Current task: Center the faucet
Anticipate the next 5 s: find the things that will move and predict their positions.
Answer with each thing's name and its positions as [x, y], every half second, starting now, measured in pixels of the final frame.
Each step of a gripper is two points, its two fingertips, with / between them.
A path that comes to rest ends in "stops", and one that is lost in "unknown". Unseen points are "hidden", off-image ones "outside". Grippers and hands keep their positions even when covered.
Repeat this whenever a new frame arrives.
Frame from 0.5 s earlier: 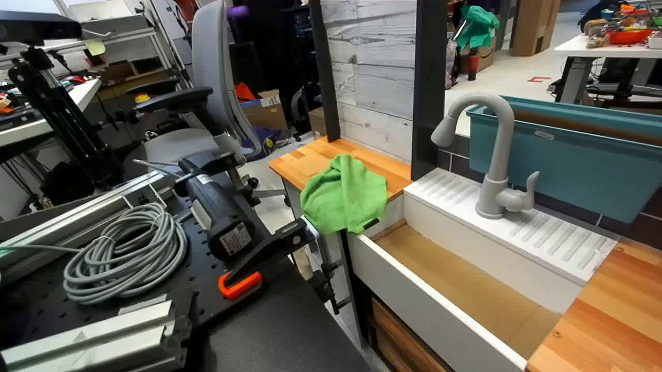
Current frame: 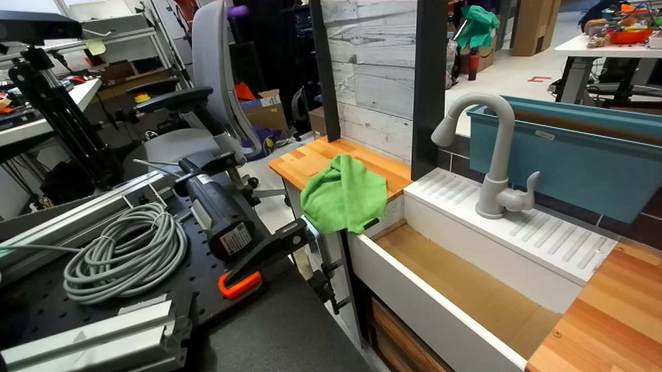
gripper: outside outside [425, 5]/outside [446, 59]/[451, 17] [467, 100]/[477, 58] [468, 121]/[480, 80] [467, 113]/[474, 91] [463, 120]/[463, 111] [469, 126]/[464, 120] [478, 130]/[469, 125] [487, 134]/[473, 130]

